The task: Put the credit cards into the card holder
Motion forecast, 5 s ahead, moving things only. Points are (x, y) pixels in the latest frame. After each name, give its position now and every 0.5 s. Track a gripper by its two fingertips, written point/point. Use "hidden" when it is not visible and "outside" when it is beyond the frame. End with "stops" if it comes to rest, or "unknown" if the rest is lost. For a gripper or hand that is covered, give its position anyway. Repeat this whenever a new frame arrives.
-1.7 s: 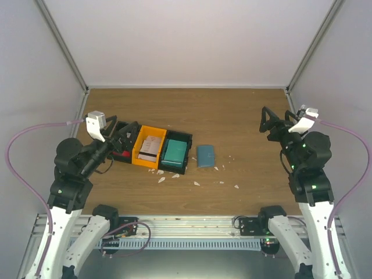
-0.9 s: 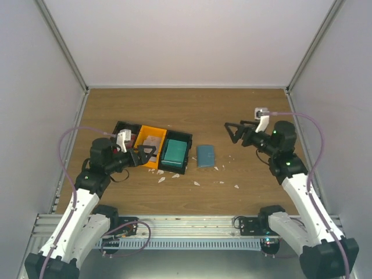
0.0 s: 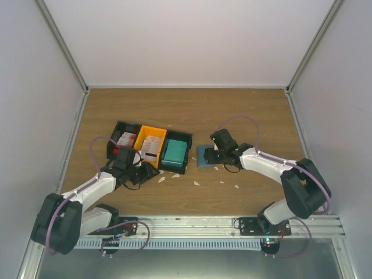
blue card holder: (205, 156) (204, 154) (203, 152) (203, 152) (200, 153) (198, 153) (197, 146) (196, 138) (194, 132) (191, 126) (195, 131)
teal credit card: (176, 151) (175, 143) (175, 135) (175, 135) (175, 135) (175, 135) (175, 135) (175, 135) (175, 135) (175, 135) hidden
row of black and orange card bins: (150, 148) (150, 142) (151, 136) stops
robot's left gripper: (153, 175)/(159, 172) (158, 166)/(164, 163) (165, 156)/(171, 153) (182, 165)/(191, 163) (193, 156)/(200, 155) (192, 158)/(197, 157) (185, 148)/(198, 149) (180, 136)/(191, 141) (192, 141)/(193, 143) (189, 128)/(189, 131) (192, 127)/(193, 129)
robot's right gripper: (205, 157)/(217, 155) (204, 157)/(214, 157) (204, 155)/(214, 156) (204, 153)/(214, 154) (201, 155)/(208, 156) (202, 157)/(203, 157) (205, 153)/(205, 153) (203, 142)/(203, 141) (203, 140)/(203, 139) (208, 143)/(210, 133) (206, 129)/(207, 132)

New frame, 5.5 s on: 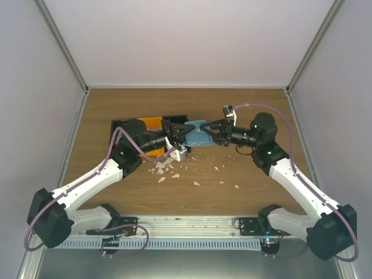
blue card holder: (198, 133) (201, 129) (203, 136) (201, 142) (197, 144) (193, 145) (191, 148) (190, 150) (190, 155) (192, 167) (193, 177)
robot's left gripper: (194, 128)/(194, 130) (187, 114)/(195, 142) (182, 127)/(192, 142) (193, 140)/(195, 142) (193, 142)/(194, 142) (188, 144)/(189, 144) (186, 146)/(188, 146) (185, 148)/(186, 149) (186, 151)/(187, 151) (173, 167)/(183, 168) (163, 165)/(179, 166)
robot's right gripper: (200, 127)/(201, 130) (205, 124)/(206, 124) (206, 131)/(206, 131) (204, 138)/(204, 137) (202, 134)/(205, 130) (192, 140)/(202, 136) (193, 145)/(202, 143) (203, 146)/(212, 146) (201, 150)/(203, 149) (201, 166)/(202, 166) (193, 171)/(194, 171)

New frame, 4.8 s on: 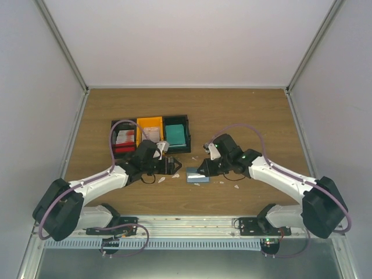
blue card holder: (198, 175) (187, 181) (179, 184) (185, 179) (189, 179) stops
robot's left gripper: (168, 165)/(181, 165) (159, 167)/(175, 169) (167, 171)/(177, 172) (175, 176)/(181, 175) (173, 180)/(179, 179) (176, 176)/(181, 175) (177, 182)/(184, 180) (183, 179)/(189, 178) (192, 174)/(198, 173) stops
robot's right gripper: (198, 171)/(199, 171) (186, 172)/(186, 172) (189, 169)/(189, 169) (203, 173)/(204, 174) (210, 176)/(211, 176) (208, 176)/(209, 176) (208, 174)/(210, 175) (200, 161)/(209, 161) (201, 169)/(206, 167) (195, 176)/(197, 176) (197, 183)/(198, 183)

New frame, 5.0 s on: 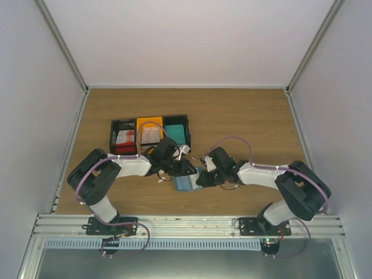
robot's left gripper: (192, 172)/(197, 172) (177, 145)/(186, 146) (169, 132)/(178, 134) (171, 135)/(181, 140) (175, 138)/(186, 146) (179, 143)/(187, 151) (179, 146)/(186, 153) (179, 147)/(184, 152) stops
robot's right gripper: (197, 183)/(198, 183) (186, 178)/(193, 176) (180, 183)/(193, 179) (184, 182)/(196, 179) stops

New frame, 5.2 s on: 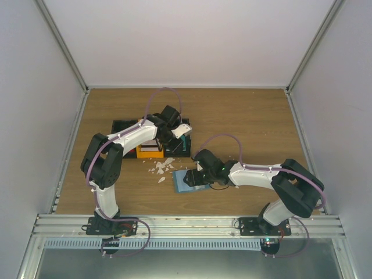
teal credit card: (177, 139) (179, 143) (178, 137) (181, 131) (184, 132) (182, 133) (184, 136) (190, 154) (195, 176) (194, 179) (193, 179)
robot's left gripper: (180, 148)/(182, 151) (180, 145)/(181, 146) (179, 133)/(180, 134) (181, 122)/(181, 122) (183, 126)/(183, 126) (181, 126)/(181, 126) (179, 128)/(180, 128) (169, 146)/(176, 145) (175, 179)/(178, 178) (174, 184)/(178, 183) (175, 184)/(177, 184)
robot's right gripper: (184, 181)/(195, 179) (184, 180)/(195, 179) (187, 175)/(198, 173) (193, 138)/(201, 136) (188, 135)/(190, 134) (189, 135)/(192, 134) (187, 137)/(187, 137) (195, 150)/(195, 150) (199, 179)/(199, 179) stops

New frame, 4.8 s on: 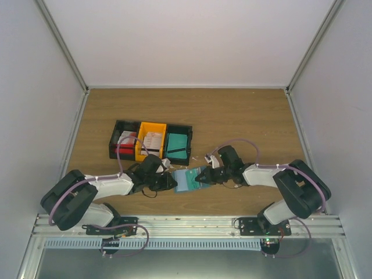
teal credit card: (193, 179) (194, 178) (191, 178) (189, 179) (188, 180) stops

